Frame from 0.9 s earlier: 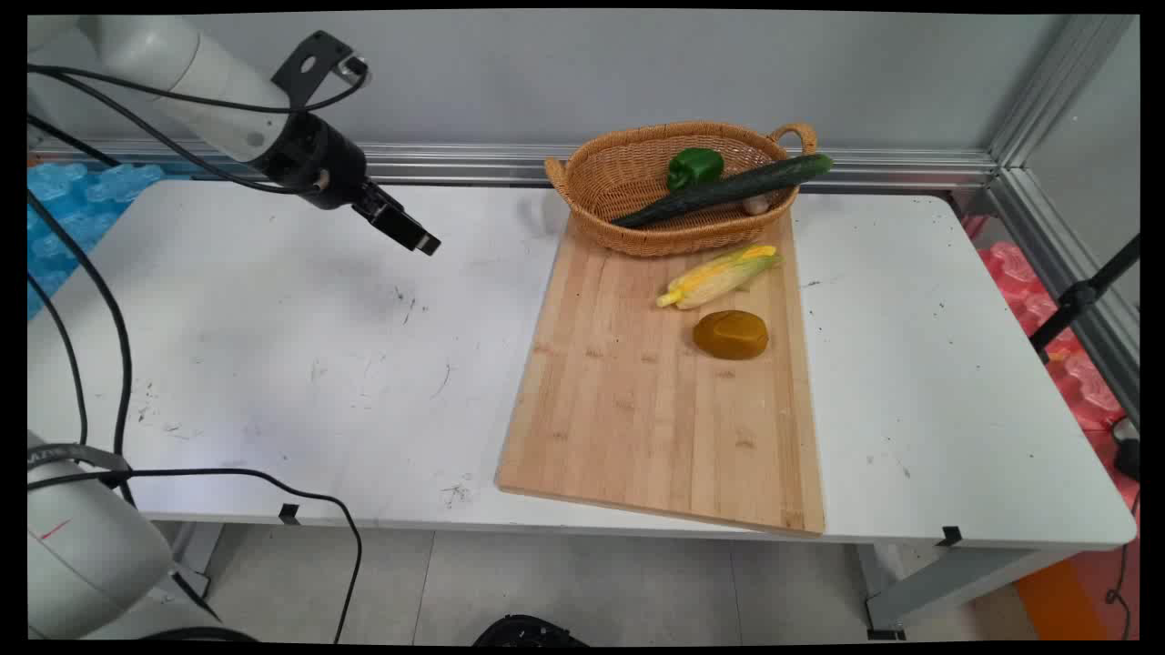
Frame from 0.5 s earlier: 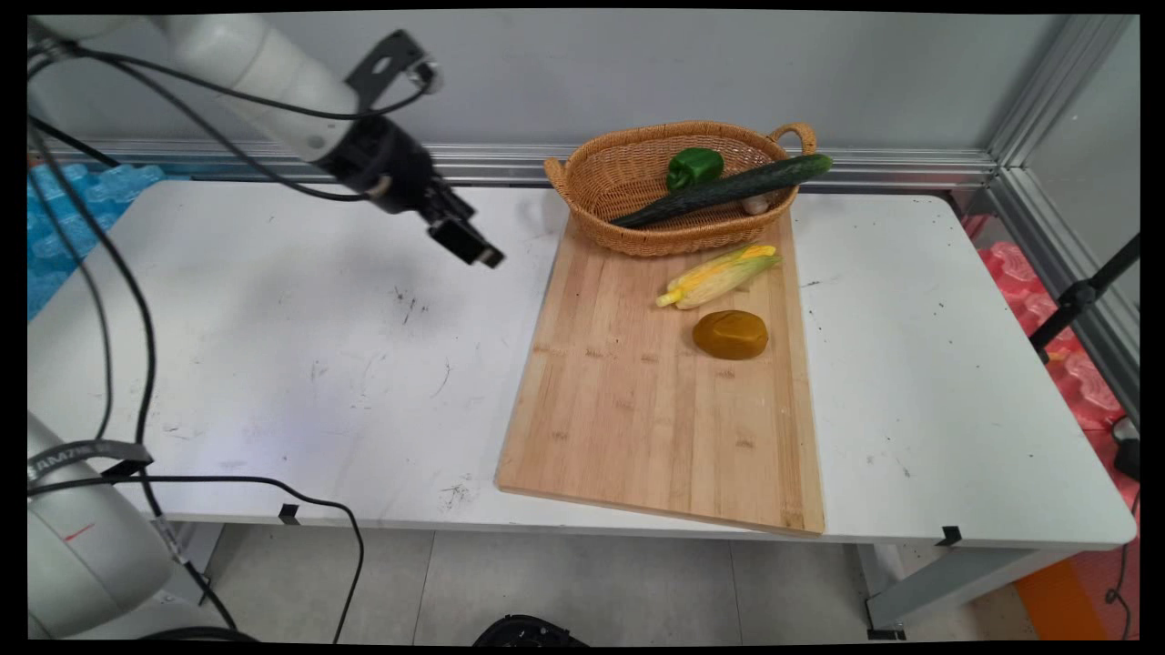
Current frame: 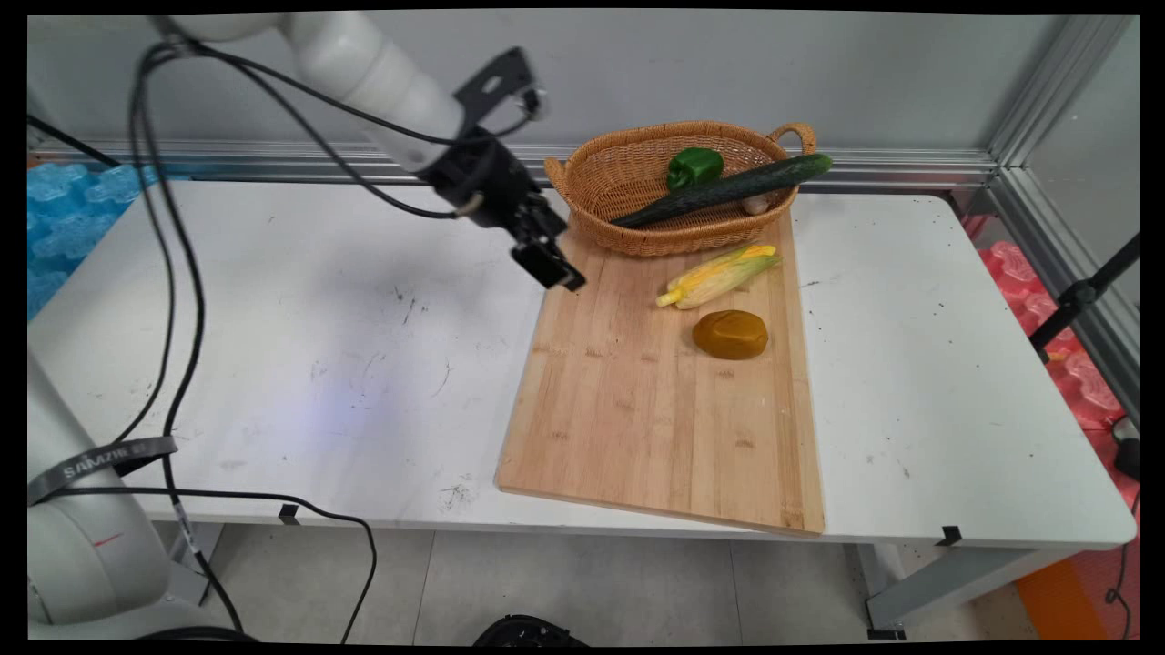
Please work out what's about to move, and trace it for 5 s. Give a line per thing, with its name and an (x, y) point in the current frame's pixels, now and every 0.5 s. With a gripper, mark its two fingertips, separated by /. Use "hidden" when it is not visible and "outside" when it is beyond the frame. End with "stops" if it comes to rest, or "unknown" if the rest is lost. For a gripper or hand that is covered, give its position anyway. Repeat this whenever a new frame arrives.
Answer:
brown kiwi fruit: (730, 335) (730, 335) (730, 335) (730, 335) (734, 335) (747, 297) (709, 231) (668, 163) (632, 107) (633, 136) (633, 164)
gripper: (572, 287)/(582, 277) (647, 310)/(656, 292) (692, 333)/(702, 299) (721, 352)/(730, 310) (739, 349)/(741, 317) (753, 314)/(754, 281) (718, 245)/(720, 215) (680, 174)/(681, 148) (646, 116)/(649, 92) (648, 141)/(652, 115) (650, 166)/(655, 138)

